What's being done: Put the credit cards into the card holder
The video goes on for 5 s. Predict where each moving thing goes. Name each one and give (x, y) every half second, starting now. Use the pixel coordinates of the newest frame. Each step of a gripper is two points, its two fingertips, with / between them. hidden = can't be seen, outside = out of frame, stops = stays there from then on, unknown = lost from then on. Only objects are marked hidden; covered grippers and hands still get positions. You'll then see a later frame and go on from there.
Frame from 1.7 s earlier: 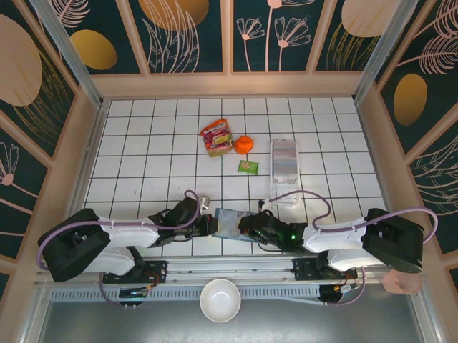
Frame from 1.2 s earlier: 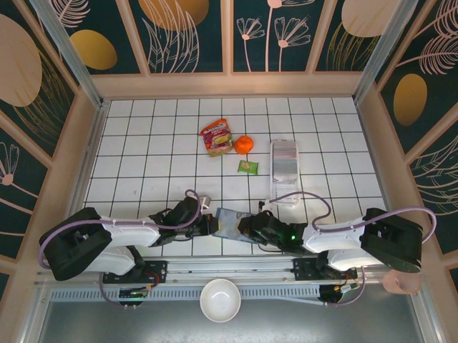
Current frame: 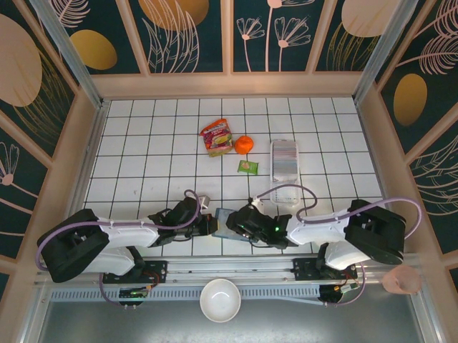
robot's left gripper: (217, 225)/(217, 225) (217, 225)/(217, 225) (217, 225)/(217, 225) (217, 225)/(217, 225) (217, 225)/(217, 225) (217, 225)/(217, 225) (217, 225)/(217, 225) (217, 225)/(217, 225) (214, 225)/(216, 225) (208, 225)/(213, 224) (208, 223)/(213, 222)

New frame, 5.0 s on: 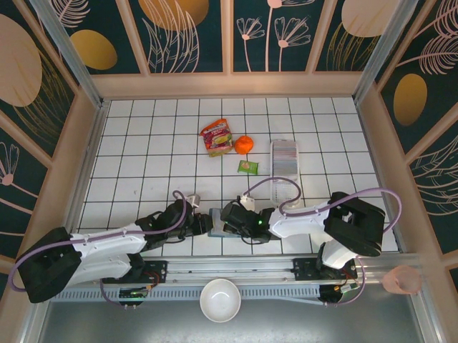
robot's right gripper: (231, 222)/(231, 222) (231, 222)/(231, 222) (231, 222)/(231, 222) (231, 222)/(231, 222) (227, 216)/(235, 217) (241, 221)/(251, 223) (241, 223)/(251, 225) (230, 221)/(241, 223) (226, 220)/(235, 223) (214, 215)/(222, 218) (200, 204)/(208, 205)

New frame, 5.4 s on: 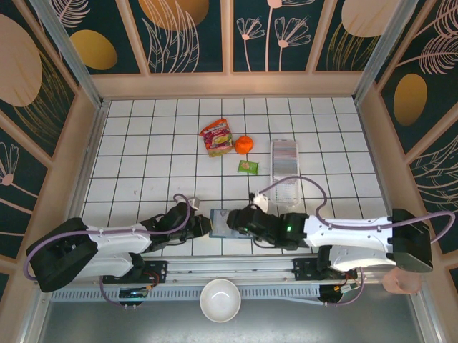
robot's left gripper: (209, 225)/(211, 224) (209, 225)/(212, 224) (209, 225)/(212, 224) (209, 225)/(212, 224) (209, 225)/(211, 225) (200, 224)/(202, 224) (192, 223)/(196, 221) (201, 213)/(213, 211) (205, 214)/(219, 212) stops
robot's right gripper: (231, 217)/(242, 220) (237, 229)/(248, 233) (239, 229)/(250, 232) (229, 224)/(240, 228) (218, 220)/(228, 224) (210, 219)/(219, 222) (189, 199)/(198, 199) (247, 166)/(267, 146) (292, 167)/(303, 144) (290, 175)/(295, 150) (282, 180)/(284, 156)

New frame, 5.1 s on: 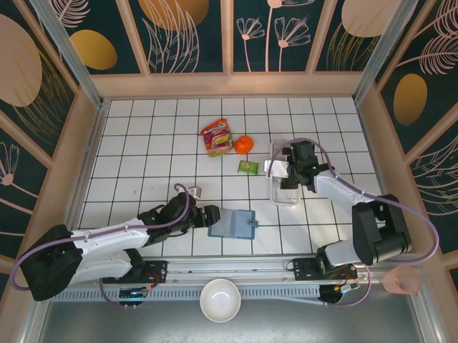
pale patterned credit card: hidden hidden hidden hidden hidden (268, 174) (246, 211) (242, 219) (240, 219) (236, 222) (231, 223)
robot's left gripper: (204, 214)/(218, 212) (202, 216)/(217, 214) (202, 217)/(216, 215) (202, 218)/(216, 215) (202, 218)/(217, 216) (201, 219)/(216, 217) (204, 218)/(216, 217) (214, 220)/(216, 220) (216, 223)/(217, 222) (215, 222)/(215, 222) (213, 222)/(213, 222)
robot's right gripper: (282, 179)/(283, 156) (282, 175)/(282, 161) (283, 172)/(283, 166) (284, 171)/(284, 171) (279, 165)/(279, 165) (272, 166)/(272, 166) (246, 217)/(246, 217) (244, 216)/(245, 217) (242, 216)/(242, 216) (239, 218)/(240, 218) (236, 220)/(237, 220)

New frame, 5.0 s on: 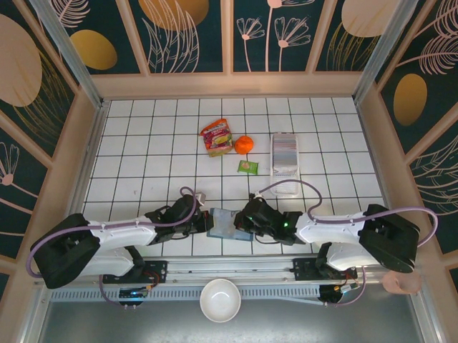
pale patterned credit card: (231, 223) (228, 223) (225, 223) stops
robot's left gripper: (213, 222)/(213, 222) (212, 222)/(212, 222) (211, 223)/(211, 223) (210, 223)/(210, 223) (210, 223)/(210, 223) (210, 223)/(210, 223) (205, 223)/(207, 223) (205, 226)/(206, 226) stops
robot's right gripper: (236, 220)/(236, 220) (234, 220)/(234, 220) (230, 220)/(230, 220) (229, 217)/(229, 217) (231, 219)/(231, 219) (229, 220)/(229, 220) (222, 221)/(226, 221) (228, 223)/(232, 224) (225, 223)/(230, 224) (222, 221)/(229, 222) (221, 222)/(231, 223)

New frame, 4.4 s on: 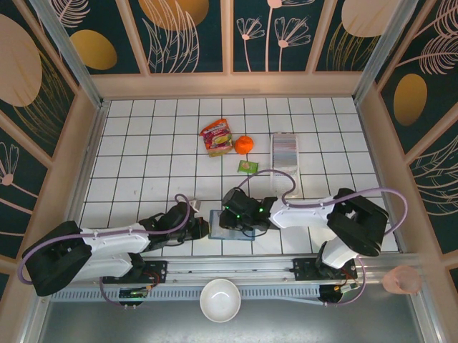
robot's left gripper: (209, 228)/(209, 228) (209, 229)/(209, 229) (206, 225)/(209, 225) (209, 225)/(214, 224) (211, 225)/(215, 224) (211, 226)/(214, 226) (213, 226)/(215, 226) (209, 226)/(210, 225) (206, 221)/(208, 221) stops
robot's right gripper: (223, 222)/(230, 223) (221, 222)/(229, 224) (229, 221)/(242, 223) (235, 229)/(248, 230) (235, 229)/(249, 231) (224, 225)/(237, 228) (218, 221)/(230, 224) (206, 221)/(217, 222) (210, 200)/(220, 198) (289, 170)/(305, 153) (286, 176)/(290, 155)

